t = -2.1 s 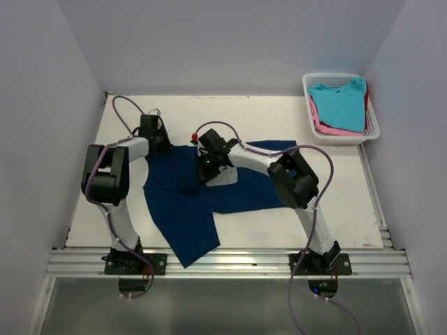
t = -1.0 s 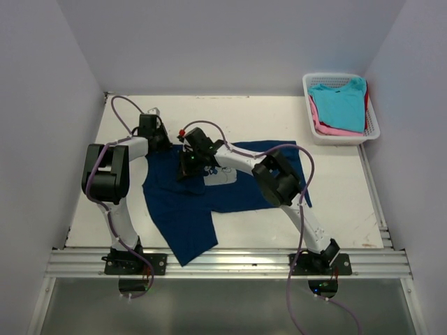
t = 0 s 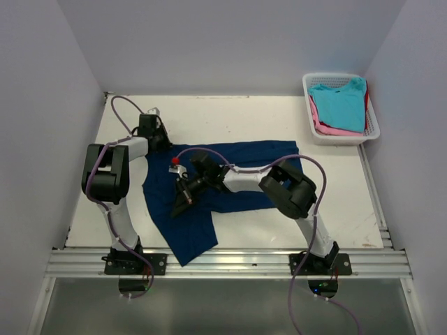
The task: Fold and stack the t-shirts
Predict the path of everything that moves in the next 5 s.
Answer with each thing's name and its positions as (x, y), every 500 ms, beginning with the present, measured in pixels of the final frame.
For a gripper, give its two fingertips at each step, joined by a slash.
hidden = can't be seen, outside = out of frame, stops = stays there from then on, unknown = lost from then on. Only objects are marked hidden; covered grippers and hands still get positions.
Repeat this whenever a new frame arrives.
robot's left gripper: (170, 146)/(170, 146) (170, 146)/(170, 146) (170, 146)/(170, 146) (192, 123)/(192, 123) (252, 144)/(253, 144) (250, 150)/(250, 150) stops
robot's right gripper: (172, 215)/(172, 215) (242, 138)/(242, 138) (255, 145)/(255, 145) (260, 147)/(260, 147) (269, 144)/(269, 144) (268, 143)/(268, 143) (261, 151)/(261, 151) (263, 155)/(263, 155) (270, 155)/(270, 155) (267, 150)/(267, 150) (263, 156)/(263, 156)

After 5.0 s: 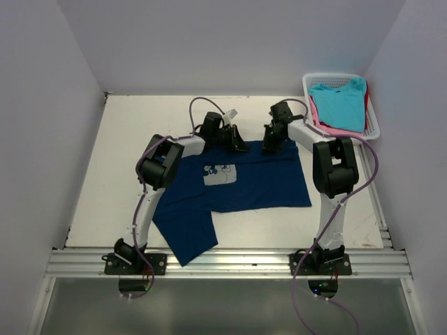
navy blue printed t-shirt: (217, 188) (217, 188) (216, 187) (216, 187) (216, 187) (215, 187) (214, 186) (214, 186) (221, 182) (228, 177) (228, 176)
robot's left gripper: (248, 150)/(248, 150) (248, 149)/(248, 149) (247, 149)/(247, 149) (246, 149)/(246, 149) (245, 149)/(245, 149) (244, 149)/(244, 149) (243, 148)/(243, 148) (242, 148)/(242, 148) (230, 145)/(237, 144) (202, 142)/(202, 142) (185, 156)/(186, 156)
robot's right gripper: (263, 154)/(263, 154) (265, 163)/(265, 163) (274, 172)/(274, 172) (283, 156)/(283, 156) (288, 166)/(288, 166) (294, 171)/(294, 171) (288, 145)/(288, 145) (282, 150)/(282, 150) (288, 140)/(288, 140) (295, 140)/(295, 140) (295, 140)/(295, 140)

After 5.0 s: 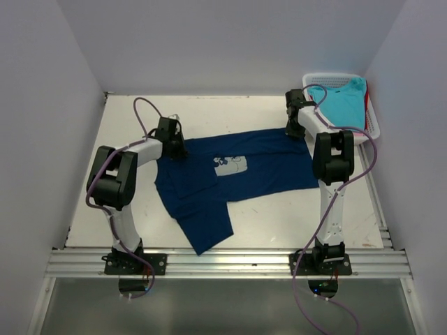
navy blue printed t-shirt: (228, 176) (219, 160) (217, 158) (217, 158) (217, 158) (217, 158) (217, 158) (218, 156) stops
robot's left gripper: (185, 155)/(185, 155) (183, 134)/(183, 134) (169, 136)/(183, 132) (168, 191)/(189, 188) (160, 219)/(179, 211) (171, 224)/(183, 219) (179, 220)/(180, 220) (184, 196)/(184, 196) (182, 186)/(182, 186) stops
robot's right gripper: (295, 140)/(295, 140) (294, 138)/(294, 138) (286, 136)/(293, 138) (286, 142)/(298, 145) (284, 158)/(297, 160) (285, 161)/(298, 164) (286, 163)/(299, 166) (290, 181)/(306, 186) (300, 182)/(313, 186) (300, 183)/(314, 189) (298, 177)/(311, 183)

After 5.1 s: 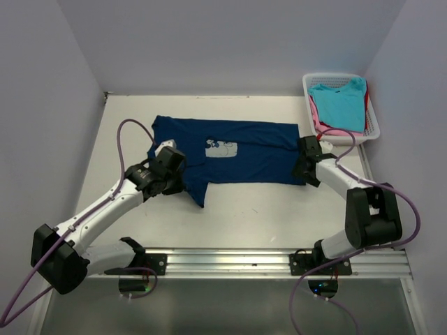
robot's left gripper: (181, 187)/(182, 187) (181, 188)/(182, 188) (181, 188)/(182, 188) (181, 188)/(182, 188) (181, 188)/(182, 188) (181, 188)/(182, 188) (181, 189)/(181, 189) (180, 189)/(180, 189) (171, 178)/(172, 178) (162, 155)/(163, 155) (166, 142)/(166, 142)
robot's right gripper: (298, 176)/(311, 182) (298, 178)/(307, 183) (297, 185)/(310, 192) (298, 189)/(311, 196) (298, 192)/(311, 199) (299, 186)/(311, 193) (301, 191)/(306, 194) (303, 191)/(303, 191) (303, 179)/(303, 179) (299, 165)/(299, 165) (301, 162)/(301, 162)

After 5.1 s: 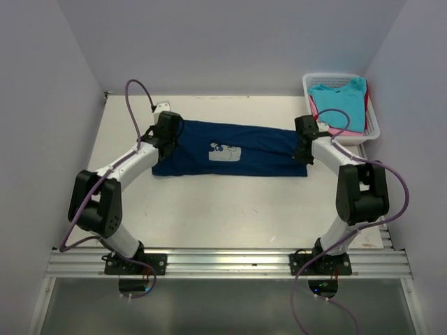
robot's left gripper: (166, 141)/(167, 141) (164, 135)/(164, 135) (166, 132)/(166, 132) (167, 130)/(167, 130) (168, 126)/(168, 126) (168, 131)/(170, 130) (160, 125)/(179, 120) (186, 160)/(187, 160) (184, 163)/(184, 163) (177, 158)/(177, 158) (177, 158)/(177, 158)
robot's right gripper: (302, 161)/(302, 161) (303, 158)/(303, 158) (303, 154)/(303, 154) (307, 158)/(307, 158) (306, 153)/(306, 153) (299, 151)/(307, 154) (300, 131)/(308, 136) (277, 156)/(277, 156) (273, 165)/(273, 165) (271, 185)/(271, 185) (273, 160)/(273, 160)

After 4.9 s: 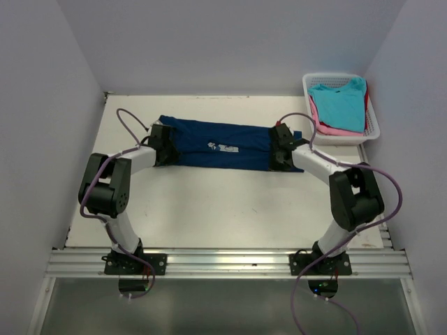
navy blue printed t-shirt: (226, 145) (226, 145) (232, 158) (229, 169) (231, 167) (233, 168) (233, 169) (235, 168) (238, 169) stops
robot's left gripper: (177, 158)/(177, 158) (177, 159)/(177, 159) (176, 149)/(176, 149) (186, 133)/(186, 133) (198, 122)/(198, 122) (197, 124)/(203, 120) (199, 129)/(204, 125) (205, 128)/(210, 125) (214, 128)/(215, 128) (221, 129)/(221, 129) (232, 120)/(232, 120)
robot's right gripper: (274, 169)/(274, 169) (273, 162)/(273, 162) (264, 190)/(264, 190) (230, 219)/(230, 219) (195, 212)/(195, 211) (212, 127)/(228, 126) (227, 141)/(242, 139) (233, 139)/(246, 137) (238, 143)/(248, 142) (226, 110)/(236, 109) (233, 136)/(243, 135)

